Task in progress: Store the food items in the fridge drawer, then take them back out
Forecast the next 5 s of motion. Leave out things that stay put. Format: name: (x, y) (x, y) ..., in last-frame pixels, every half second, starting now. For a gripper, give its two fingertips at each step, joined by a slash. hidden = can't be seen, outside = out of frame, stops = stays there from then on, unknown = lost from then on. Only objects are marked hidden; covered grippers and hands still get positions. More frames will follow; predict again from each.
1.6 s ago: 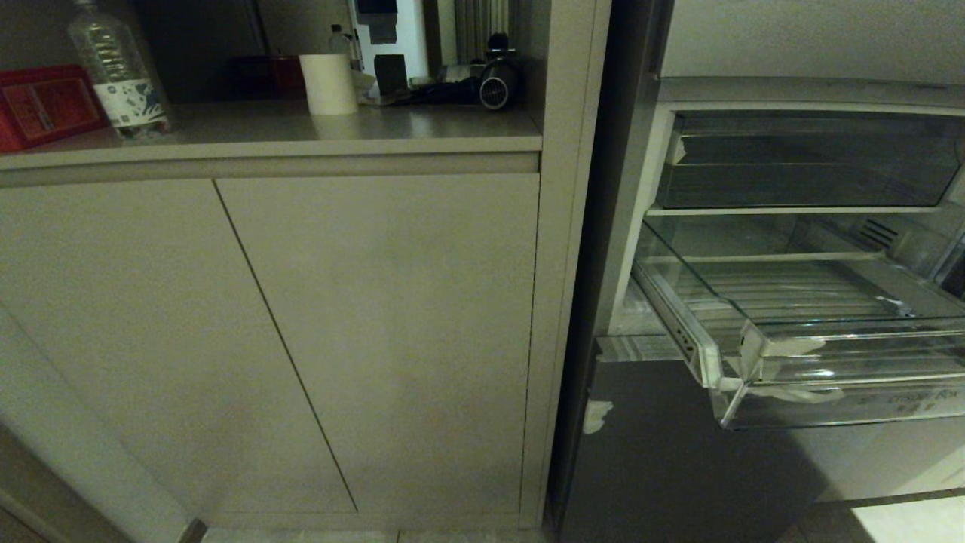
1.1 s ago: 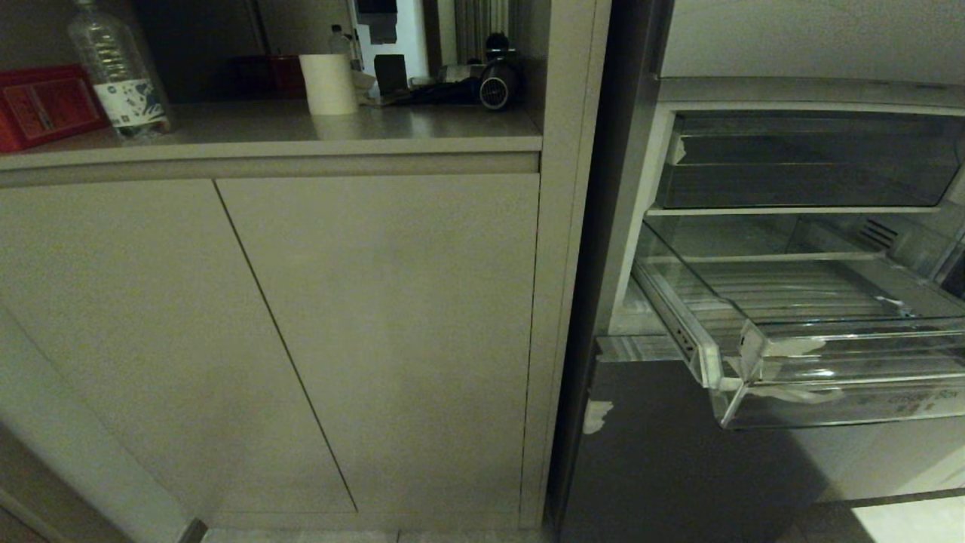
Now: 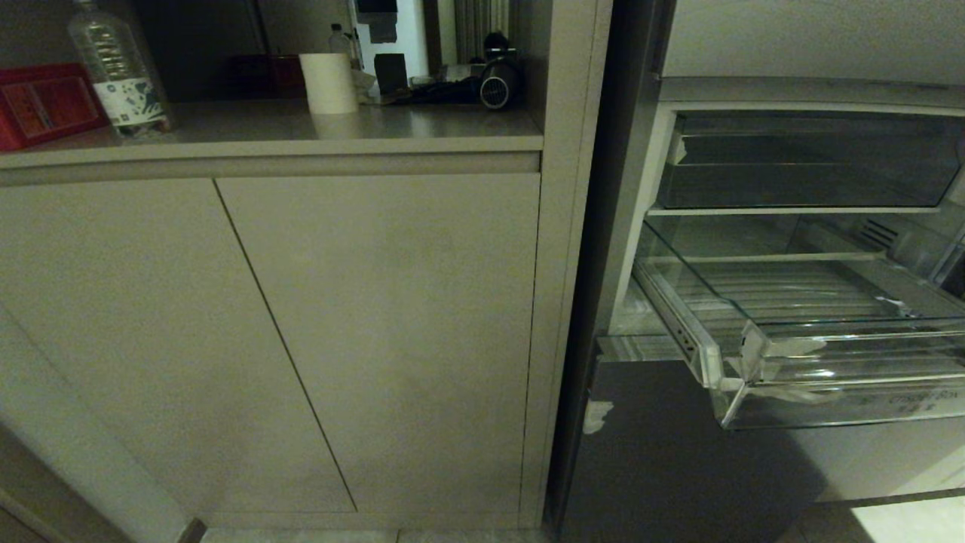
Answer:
green bell pepper: hidden hidden hidden hidden (933, 205) (900, 210) (886, 214) (853, 288) (844, 308) stops
robot's right gripper: outside outside outside outside (948, 193)/outside (865, 191)/(915, 205) (860, 198)/(911, 211) (856, 196)/(924, 215) (882, 188)/(963, 212) outside outside

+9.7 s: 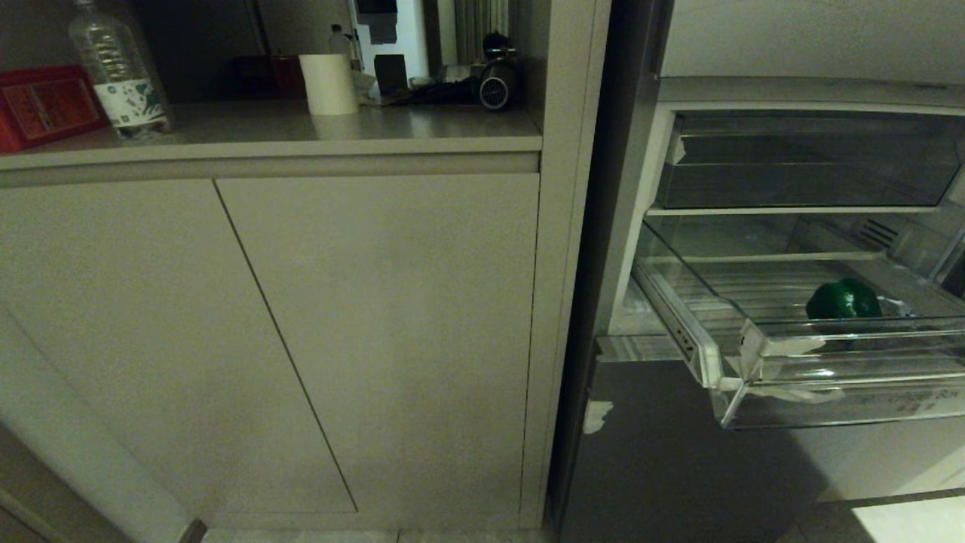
robot's right gripper: outside outside outside outside outside outside outside outside outside outside (941, 204)/outside

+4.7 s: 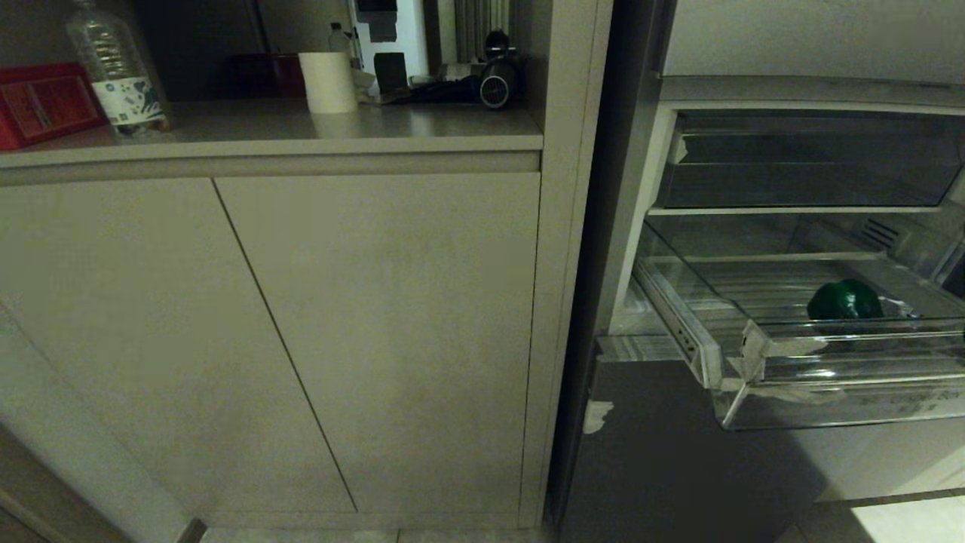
green bell pepper: (844, 308) (844, 308) (844, 308) (844, 308) (844, 308) (844, 308) (831, 298) (798, 275) (765, 251) (748, 238) (748, 238)
brown potato: hidden (935, 226) (906, 291) (913, 313) (911, 308) (912, 302) (897, 293) (860, 270) (822, 247) (802, 235) (802, 235)
clear plastic fridge drawer: (832, 320) (832, 320) (832, 320) (832, 320) (832, 320) (832, 320) (824, 311) (805, 289) (785, 267) (775, 255) (775, 255)
robot's right gripper: outside (906, 207)/outside (876, 213)/(956, 230) (917, 207)/outside outside outside outside (898, 325)/(900, 326) (793, 266)/(794, 267) (772, 271)/(773, 271) (829, 286)/(831, 287)

